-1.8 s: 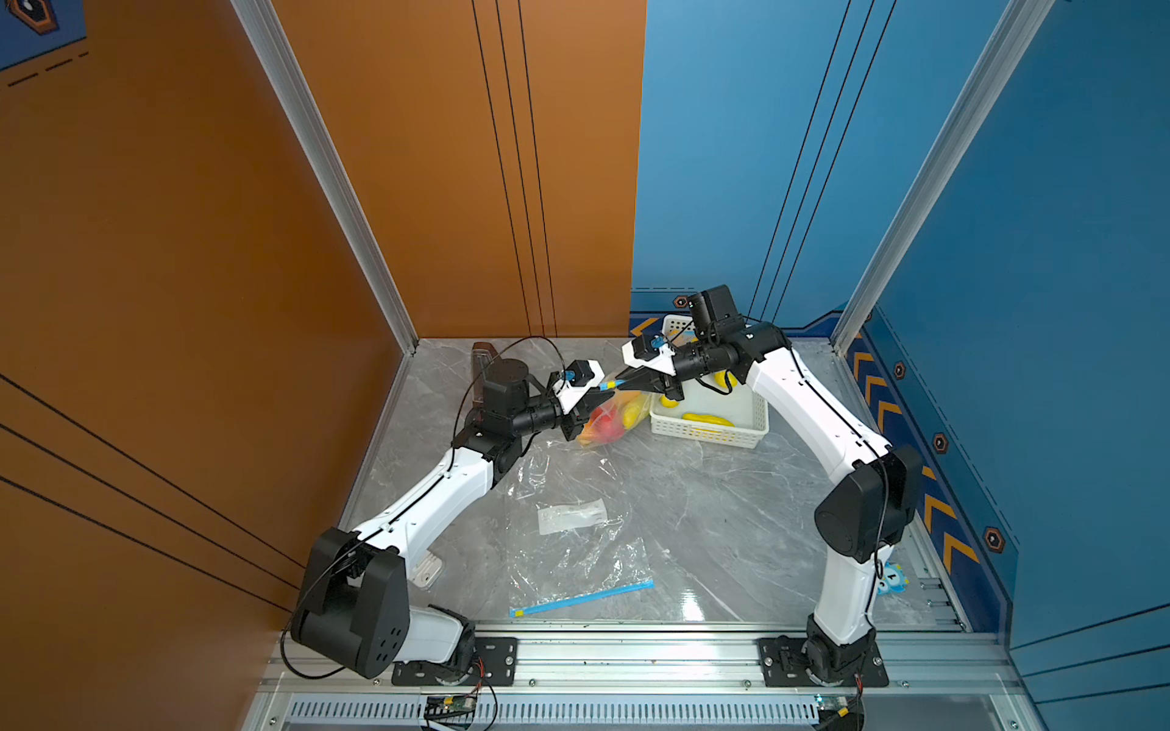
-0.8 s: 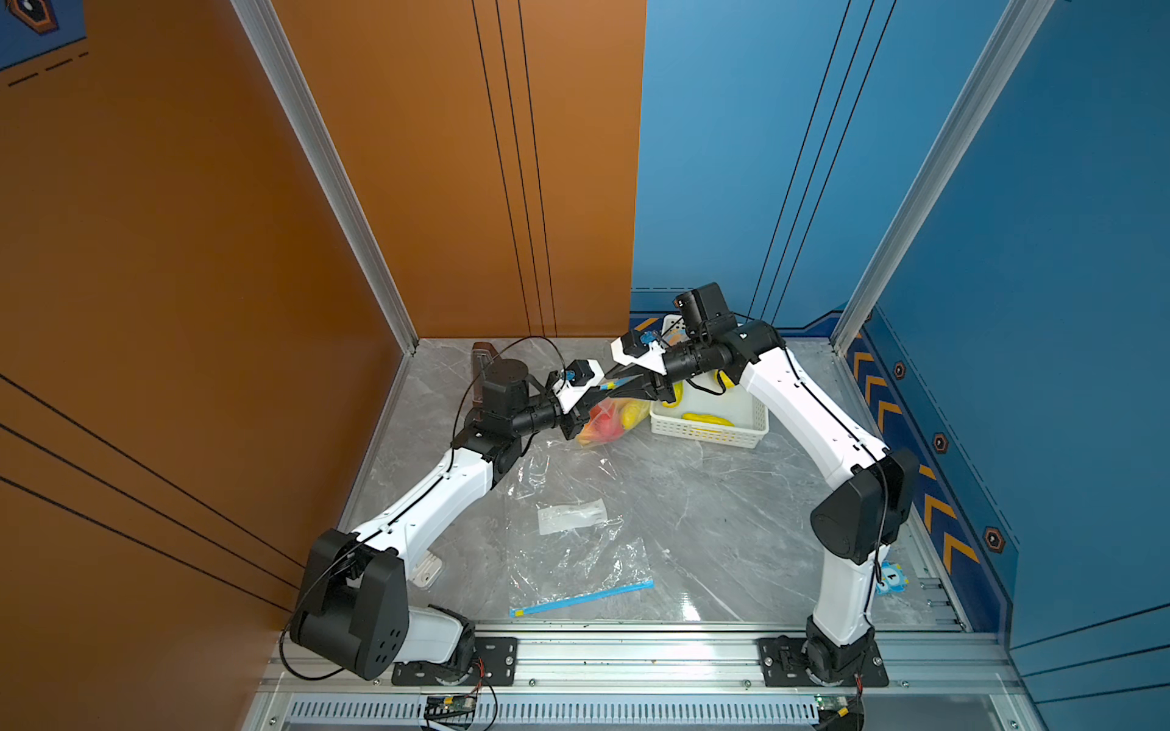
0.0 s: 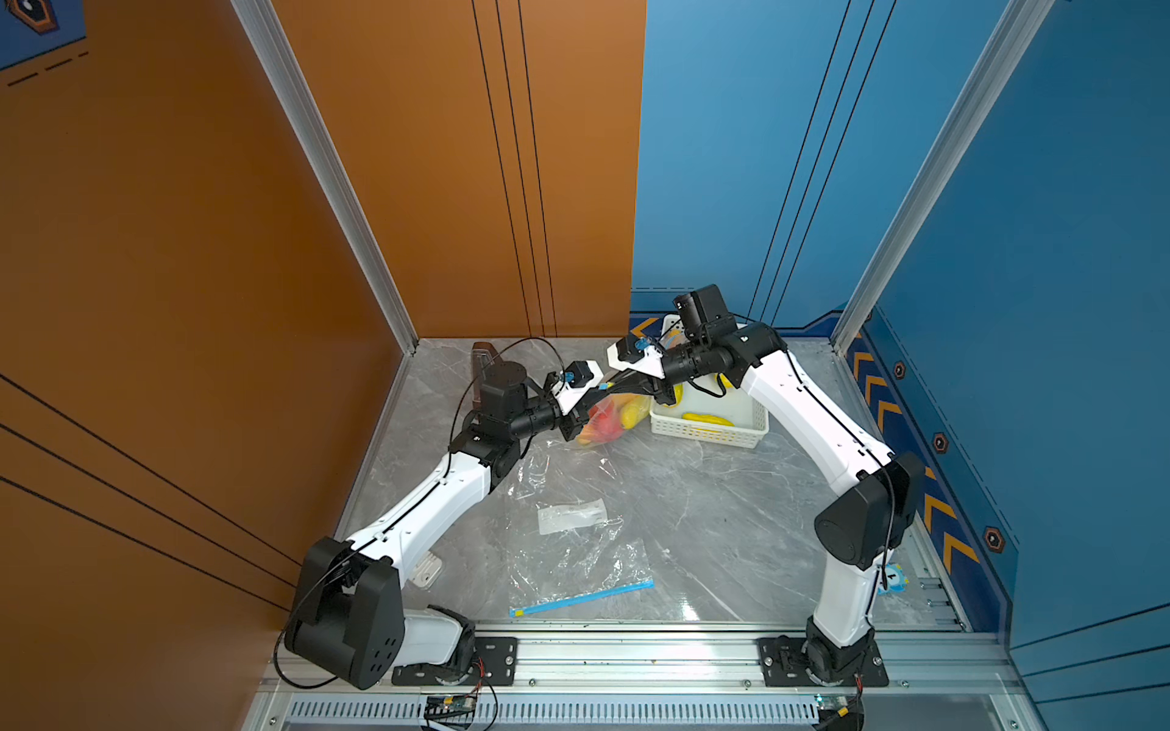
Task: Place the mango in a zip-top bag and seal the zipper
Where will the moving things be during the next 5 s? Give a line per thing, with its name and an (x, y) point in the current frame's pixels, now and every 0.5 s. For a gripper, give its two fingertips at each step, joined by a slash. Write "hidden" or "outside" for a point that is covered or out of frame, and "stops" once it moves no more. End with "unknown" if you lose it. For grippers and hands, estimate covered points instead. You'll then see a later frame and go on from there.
zip-top bag pre-filled with mangoes: (612, 411) (612, 409) (611, 398) (612, 395) (614, 391) (612, 387) (582, 346) (566, 337) (563, 344) stops
robot's left gripper: (609, 390)/(609, 391) (606, 390)/(607, 391) (590, 380)/(591, 380) (578, 376)/(578, 376) (574, 376)/(574, 376) (568, 367)/(569, 368) (557, 278)/(557, 278) (579, 285)/(582, 287) (553, 306)/(594, 318) (545, 321)/(588, 335) (523, 393)/(566, 404)
robot's right gripper: (610, 389)/(609, 385) (625, 381)/(625, 377) (652, 355)/(652, 351) (672, 339)/(673, 335) (683, 334)/(685, 329) (691, 320)/(709, 302) (692, 341)/(718, 339) (689, 377)/(716, 377) (643, 468)/(661, 438) (608, 564)/(598, 524) (603, 598)/(588, 563)

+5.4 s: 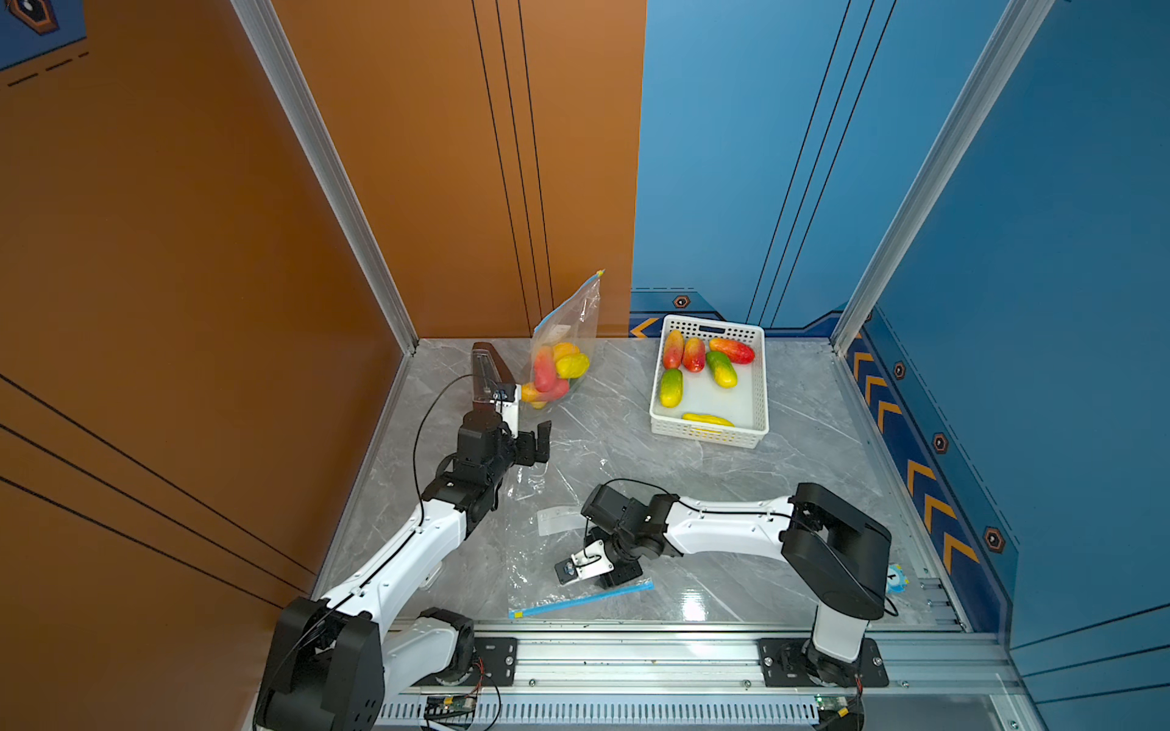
clear zip-top bag with blue zipper and white label: (576, 524) (578, 519) (576, 521) (574, 509) (572, 496) (569, 486) (568, 480) (573, 474) (585, 457) (595, 442) (600, 430)
robot's left gripper: (505, 418)/(549, 424) (518, 435)/(561, 441) (508, 443)/(551, 443) (505, 447)/(548, 447) (507, 447)/(549, 447) (510, 452)/(551, 452) (509, 454)/(550, 453) (520, 451)/(557, 453) (560, 434)/(591, 449) (591, 444)/(609, 461) (593, 447)/(594, 448)
robot's right gripper: (599, 582)/(588, 557) (622, 535)/(618, 511) (589, 600)/(578, 561) (587, 583)/(582, 561) (581, 564)/(579, 556) (576, 545)/(575, 535) (575, 533)/(574, 522) (585, 510)/(585, 510) (597, 454)/(597, 454) (605, 445)/(605, 444) (608, 442)/(609, 438)

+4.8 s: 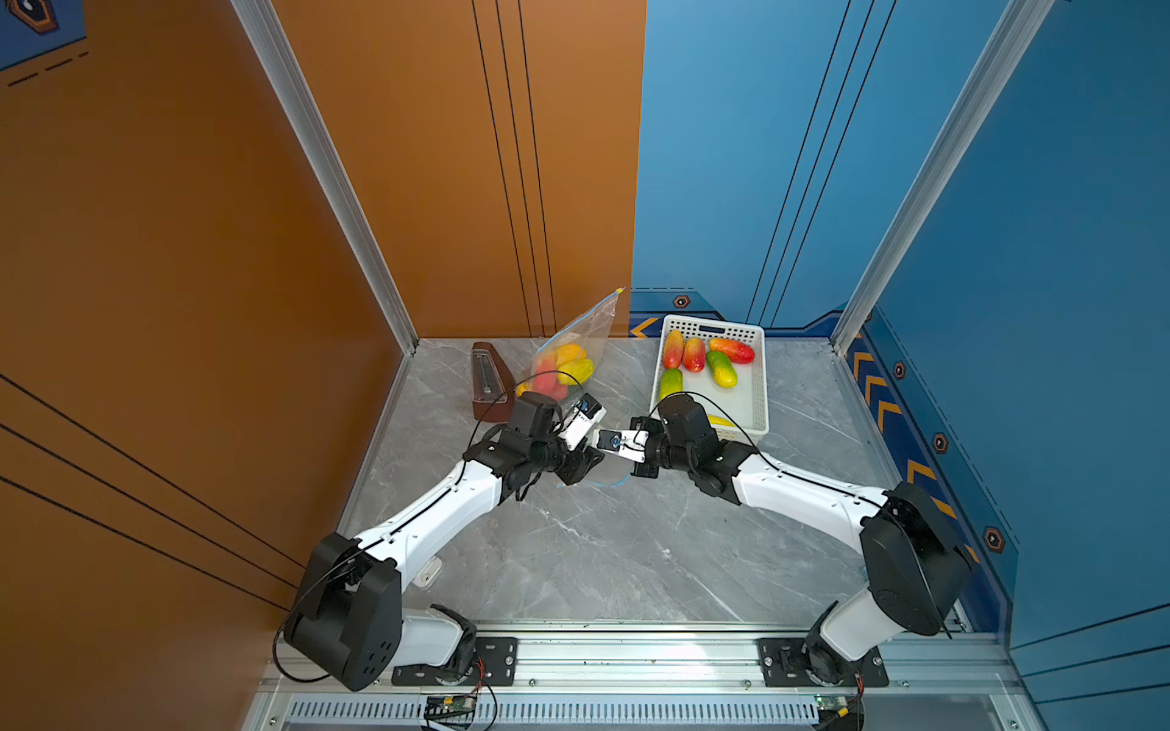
clear zip-top bag with blue zipper and white label: (598, 437) (601, 422) (603, 411) (604, 407) (605, 403) (605, 393) (605, 381) stops
green-yellow mango: (671, 387) (671, 387) (671, 387) (674, 386) (677, 384) (656, 370) (624, 352) (595, 396) (579, 423) stops
robot's left gripper: (587, 443)/(603, 458) (590, 438)/(591, 438) (583, 420)/(583, 420) (584, 419)/(584, 419) (586, 416)/(586, 416) (597, 396)/(597, 396) (604, 375)/(604, 375) (595, 372)/(596, 371) (591, 365)/(591, 365) (593, 380)/(593, 380) (595, 383)/(596, 383)
robot's right gripper: (608, 442)/(608, 442) (612, 437)/(624, 411) (673, 354)/(703, 359) (662, 380)/(686, 388) (666, 382)/(684, 389) (667, 308)/(685, 309) (605, 346)/(622, 339) (602, 347)/(630, 331) (674, 328)/(706, 326) (713, 362)/(741, 369) (708, 364)/(733, 367)

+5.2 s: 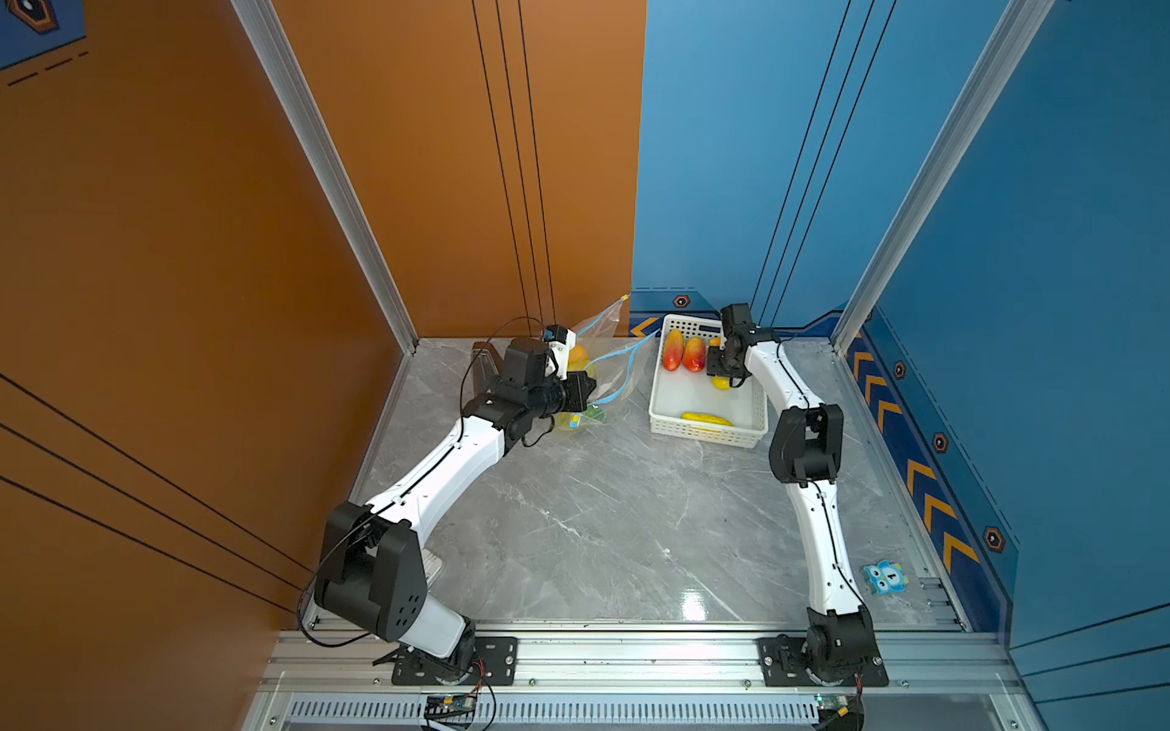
green-yellow mango: (720, 371) (733, 355) (627, 329) (603, 364) (596, 413) stops
robot's right gripper: (711, 369)/(730, 370) (722, 352)/(741, 355) (618, 333)/(635, 326) (593, 335)/(614, 327) (643, 323)/(673, 317) (701, 386)/(735, 386) (691, 421)/(722, 412) (701, 432)/(727, 423) (713, 394)/(744, 391) (718, 421)/(740, 417) (713, 398)/(727, 397)

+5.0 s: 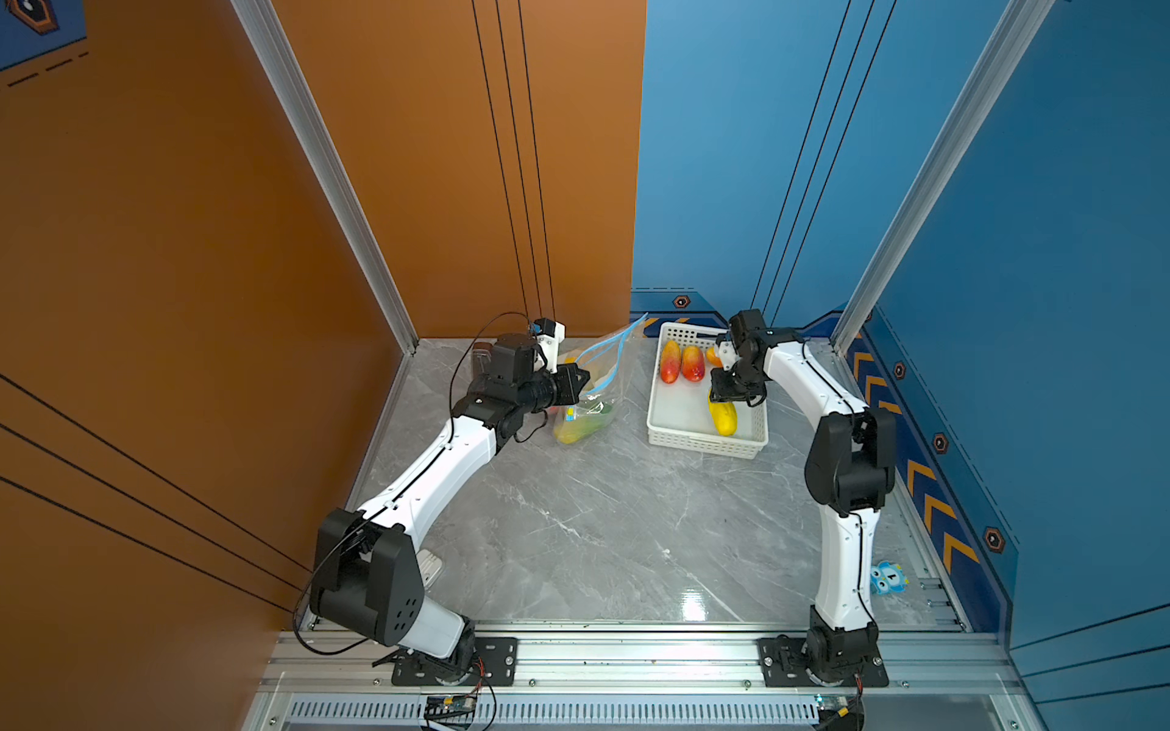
yellow mango: (722, 415) (618, 323) (622, 386) (617, 409) (610, 408) (607, 411) (608, 419) (609, 424) stops
red-orange mango: (693, 364) (693, 364) (693, 364) (693, 364) (693, 363) (693, 362) (698, 366) (656, 338) (603, 336) (583, 398) (578, 432)
robot's right gripper: (713, 398)/(727, 397) (615, 316)/(629, 310) (592, 340)/(619, 324) (703, 302)/(734, 308) (685, 361)/(710, 369) (686, 357)/(704, 365) (691, 365)/(706, 371) (677, 317)/(693, 320) (592, 351)/(607, 344) (581, 360)/(605, 348) (671, 316)/(700, 321)

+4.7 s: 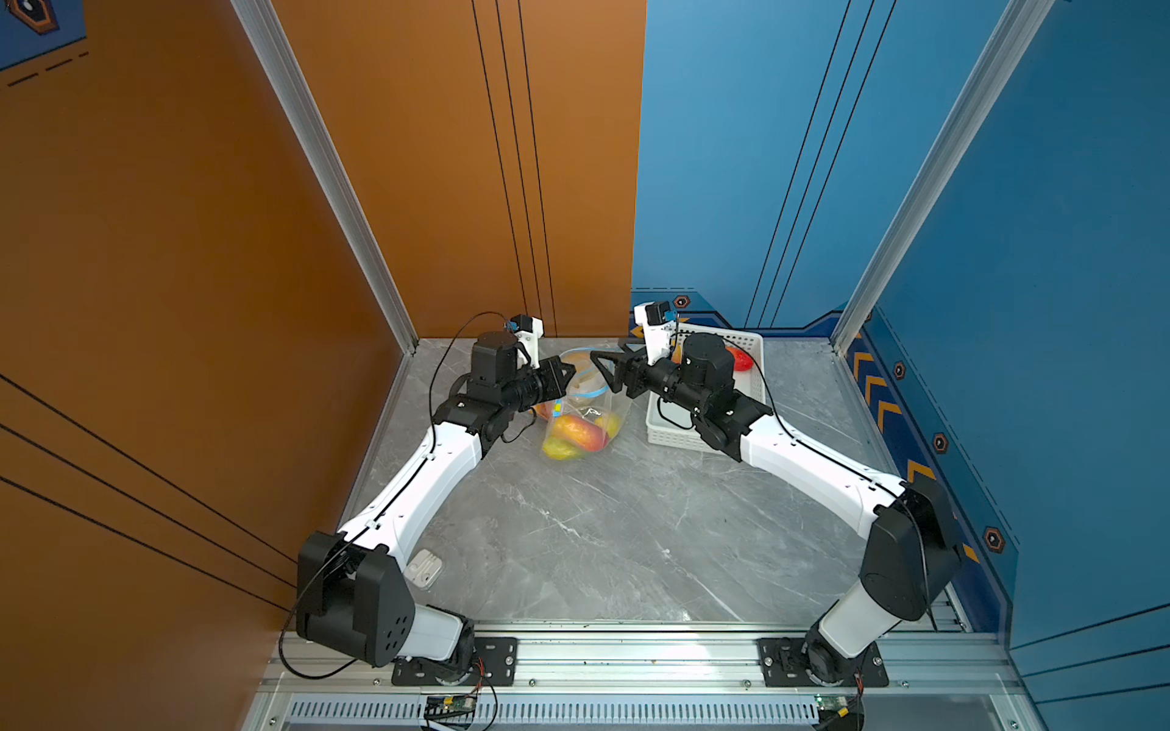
red-orange mango: (669, 362) (669, 362) (671, 362) (678, 364) (635, 328) (588, 333) (586, 387) (584, 405) stops
robot's right gripper: (593, 353)/(619, 342) (690, 319)/(717, 333) (668, 350)/(689, 365) (668, 358)/(682, 369) (646, 286)/(660, 289) (577, 329)/(591, 323) (565, 349)/(586, 334) (691, 309)/(720, 315) (711, 349)/(741, 352) (711, 348)/(741, 350) (699, 351)/(726, 353)

